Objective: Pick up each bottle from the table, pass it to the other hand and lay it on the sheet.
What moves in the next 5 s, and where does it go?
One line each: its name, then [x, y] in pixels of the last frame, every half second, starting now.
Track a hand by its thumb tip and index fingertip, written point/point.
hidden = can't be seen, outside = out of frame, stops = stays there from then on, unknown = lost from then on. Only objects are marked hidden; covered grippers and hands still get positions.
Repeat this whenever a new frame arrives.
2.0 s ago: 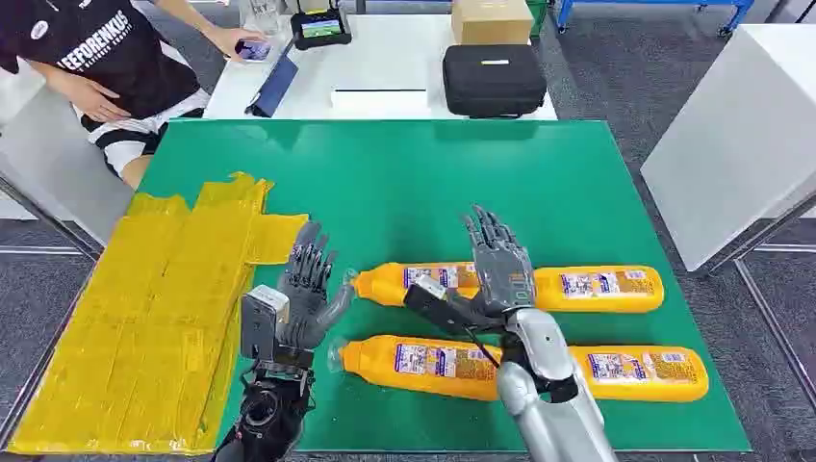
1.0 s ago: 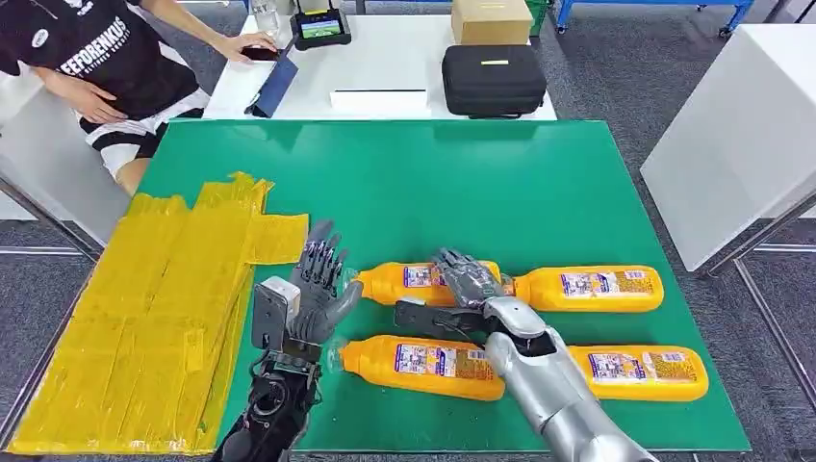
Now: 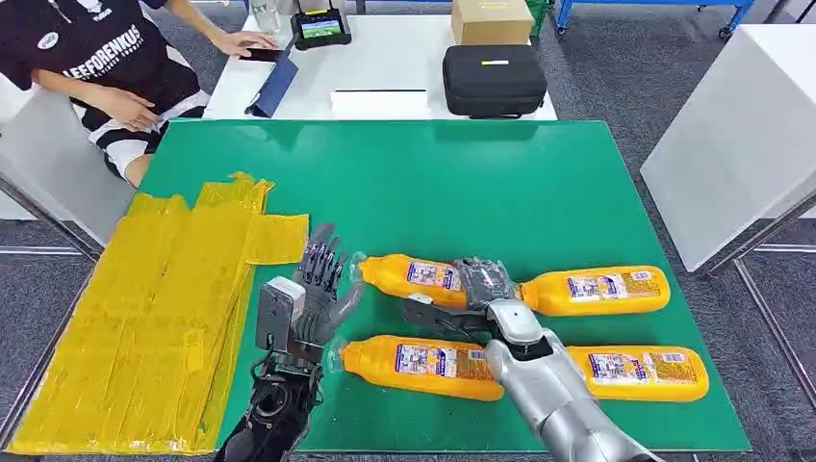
orange detergent bottle: [430, 281] [449, 241] [451, 213] [387, 231] [337, 248] [335, 254] [320, 242] [302, 224] [284, 215] [264, 233] [255, 234]
left robot hand: [361, 283]/[330, 226] [355, 277]/[332, 215] [353, 268]/[334, 203] [365, 253]/[340, 189] [364, 255]/[344, 184] [361, 263]/[346, 211] [342, 258]/[333, 206] [319, 251]/[317, 191] [299, 247]/[300, 185] [287, 256]/[283, 205] [277, 261]/[263, 204]
right robot hand: [449, 305]/[456, 262] [456, 283]/[479, 235] [453, 269]/[486, 215] [409, 285]/[429, 223] [371, 299]/[386, 232] [367, 308]/[386, 242] [379, 302]/[411, 228] [395, 292]/[443, 208] [410, 284]/[469, 193] [415, 288]/[471, 198] [411, 300]/[443, 214]
human hand on the left: [153, 105]/[159, 119] [147, 98]/[153, 111] [143, 93]/[148, 106] [141, 98]/[147, 112] stops

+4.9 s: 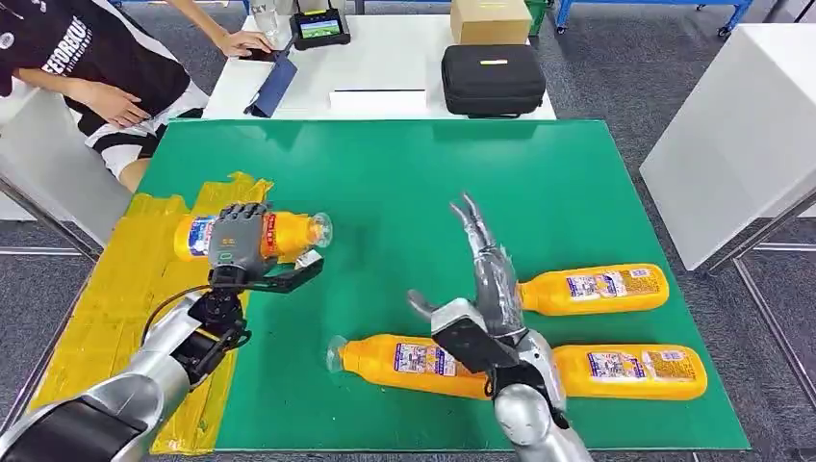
orange detergent bottle: [249, 236] [273, 230] [273, 241] [273, 239] [273, 237] [276, 227] [256, 98] [269, 93] [274, 100] stops
orange detergent bottle: [423, 365] [423, 365] [423, 365] [423, 361] [420, 342] [425, 323] [471, 268] [486, 254] [455, 245] [393, 265] [361, 273]
left robot hand: [270, 260]/[261, 205] [295, 264]/[267, 198] [293, 265]/[265, 197] [293, 262]/[263, 191] [305, 262]/[276, 193] [327, 262]/[287, 202] [337, 268]/[322, 194] [341, 274]/[335, 195] [360, 281]/[356, 195] [366, 278]/[366, 198] [357, 276]/[358, 193]
right robot hand: [411, 295]/[451, 205] [411, 324]/[417, 249] [416, 361]/[416, 296] [423, 379]/[439, 321] [434, 376]/[447, 323] [436, 363]/[456, 309] [470, 317]/[508, 267] [482, 307]/[523, 258] [455, 295]/[496, 243] [405, 315]/[435, 254] [380, 325]/[408, 264]
human hand on the left: [141, 100]/[149, 115] [140, 100]/[149, 114] [136, 96]/[148, 112] [128, 100]/[141, 113] [149, 109]/[154, 117] [229, 170]/[223, 209] [266, 124]/[273, 142] [281, 131]/[290, 146] [179, 96]/[191, 116] [129, 88]/[143, 108] [108, 84]/[125, 105]

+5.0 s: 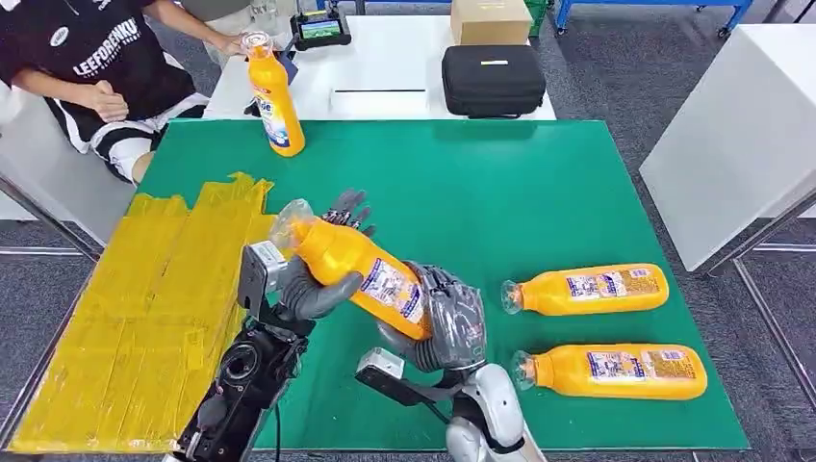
orange detergent bottle: [361, 273] [355, 278] [345, 288] [307, 260] [260, 227] [258, 244] [238, 264] [249, 240] [263, 213] [255, 211] [108, 98]
left robot hand: [357, 276]/[358, 193] [350, 276]/[354, 223] [339, 284]/[336, 234] [331, 264]/[307, 216] [310, 235]/[285, 187] [303, 263]/[307, 215] [292, 282]/[292, 238] [312, 278]/[307, 213] [361, 286]/[326, 205] [351, 276]/[320, 191] [353, 277]/[321, 194]
right robot hand: [380, 325]/[408, 264] [375, 329]/[402, 265] [380, 343]/[412, 266] [409, 327]/[472, 244] [433, 306]/[509, 229] [452, 293]/[534, 216] [456, 290]/[532, 214] [445, 296]/[501, 221] [497, 327]/[523, 249] [589, 331]/[615, 251] [644, 324]/[666, 246]
human hand on the left: [108, 84]/[125, 105] [106, 91]/[123, 111] [113, 99]/[127, 119] [136, 125]/[140, 143] [154, 137]/[152, 154] [154, 139]/[153, 154] [152, 134]/[153, 149] [143, 107]/[152, 123] [228, 165]/[216, 176] [229, 174]/[210, 202] [163, 133]/[182, 144]

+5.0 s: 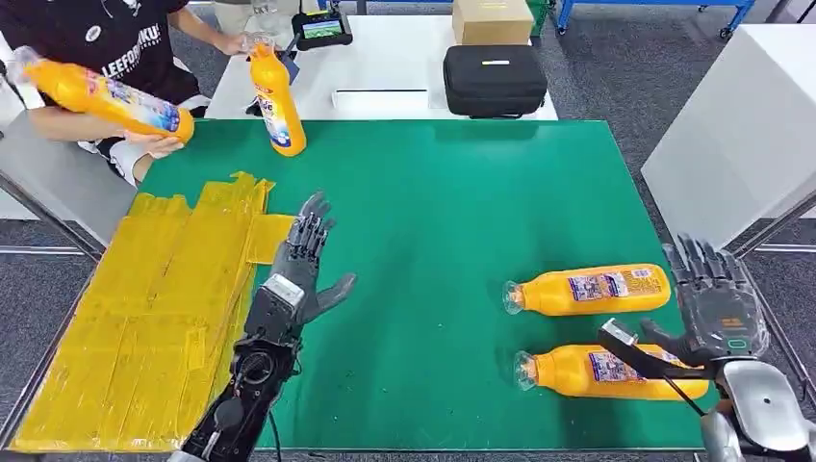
orange detergent bottle: [108, 98] [205, 115] stops
orange detergent bottle: [590, 291] [590, 291] [590, 289] [587, 283] [586, 280] [581, 278] [562, 276] [516, 268] [467, 247] [418, 227] [358, 246]
left robot hand: [353, 277]/[321, 194] [356, 276]/[324, 199] [355, 281]/[322, 204] [350, 279]/[316, 208] [346, 277]/[313, 212] [347, 277]/[313, 214] [347, 277]/[313, 214] [351, 277]/[320, 212] [366, 276]/[342, 205] [381, 276]/[365, 199] [380, 280]/[361, 195]
right robot hand: [644, 324]/[666, 246] [621, 327]/[633, 254] [599, 315]/[611, 248] [599, 309]/[606, 255] [599, 303]/[605, 254] [599, 303]/[607, 260] [583, 306]/[591, 263] [535, 304]/[547, 255] [477, 289]/[499, 239] [420, 274]/[451, 222] [378, 294]/[398, 239]
human hand on the left: [163, 133]/[182, 144] [187, 131]/[204, 157] [103, 113]/[109, 136] [138, 196]/[125, 220] [142, 196]/[129, 220] [150, 186]/[138, 210] [153, 180]/[141, 204] [152, 181]/[139, 204] [152, 181]/[138, 203] [152, 181]/[138, 202] [138, 204]/[124, 226]

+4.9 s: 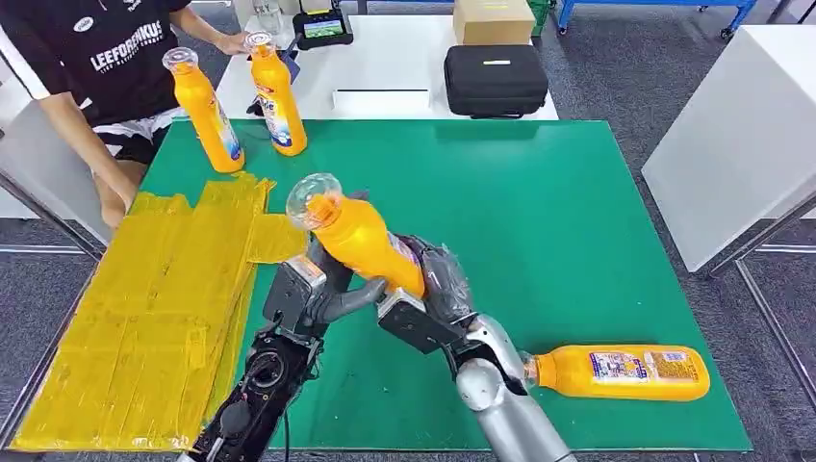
orange detergent bottle: [365, 245] [333, 251] [326, 253] [266, 234] [206, 216] [215, 239] [231, 262] [293, 248] [319, 224] [335, 204] [274, 213]
left robot hand: [383, 281]/[365, 194] [371, 278]/[348, 197] [360, 274]/[339, 226] [303, 253]/[273, 205] [247, 231]/[207, 184] [247, 256]/[228, 208] [255, 281]/[252, 231] [287, 275]/[275, 210] [289, 268]/[264, 198] [294, 264]/[247, 195] [297, 262]/[244, 195]
right robot hand: [383, 292]/[403, 237] [361, 299]/[377, 245] [360, 304]/[376, 250] [393, 297]/[422, 226] [426, 291]/[468, 203] [442, 290]/[488, 200] [449, 290]/[496, 202] [457, 310]/[487, 224] [508, 369]/[509, 286] [594, 405]/[600, 320] [611, 404]/[622, 327]
human hand on the left: [138, 204]/[124, 226] [138, 204]/[124, 227] [140, 191]/[129, 214] [141, 187]/[130, 210] [143, 182]/[131, 205] [143, 181]/[131, 204] [143, 181]/[131, 204] [143, 181]/[131, 204] [114, 141]/[125, 157] [254, 160]/[258, 174] [239, 175]/[236, 202]

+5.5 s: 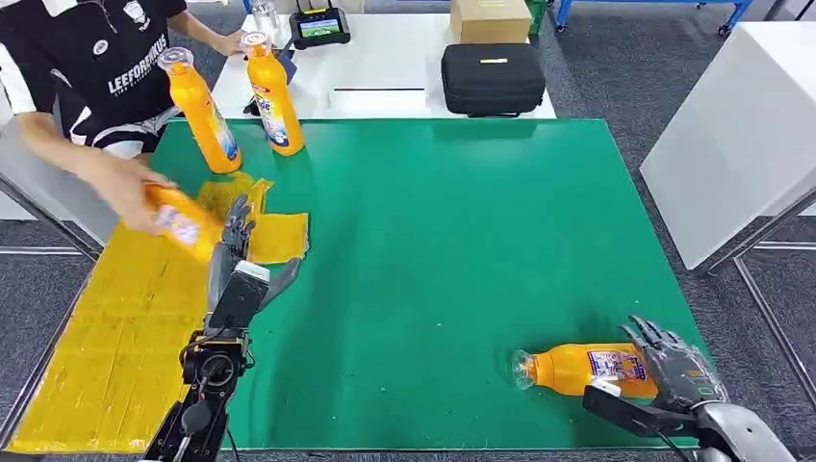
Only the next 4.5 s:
orange detergent bottle: [195, 230] [164, 167] [162, 112] [201, 86] [224, 84] [227, 84] [235, 84] [238, 84] stops
orange detergent bottle: [615, 370] [605, 354] [584, 332] [556, 300] [540, 273] [519, 255] [398, 255] [358, 278] stops
left robot hand: [298, 260]/[245, 197] [298, 262]/[246, 199] [300, 266]/[248, 204] [313, 276]/[267, 211] [341, 284]/[308, 211] [367, 287]/[349, 207] [383, 282]/[366, 202] [371, 276]/[352, 199] [365, 267]/[348, 209] [359, 258]/[343, 219]
right robot hand: [609, 394]/[624, 328] [603, 381]/[615, 325] [583, 363]/[596, 311] [548, 335]/[575, 285] [520, 306]/[565, 269] [492, 283]/[546, 258] [389, 294]/[425, 248] [358, 320]/[386, 271] stops
human hand on the left: [175, 185]/[166, 228] [161, 168]/[168, 197] [166, 143]/[181, 163] [198, 117]/[214, 136] [219, 113]/[240, 132] [223, 115]/[243, 135] [232, 117]/[250, 135] [233, 115]/[254, 135] [196, 121]/[210, 139] [159, 128]/[166, 143]
human hand on the right: [243, 55]/[265, 47] [243, 56]/[265, 48] [243, 57]/[265, 49] [244, 56]/[265, 49] [245, 56]/[265, 49] [245, 56]/[265, 49] [245, 56]/[265, 49] [242, 55]/[261, 47] [234, 53]/[256, 40] [225, 52]/[250, 33]

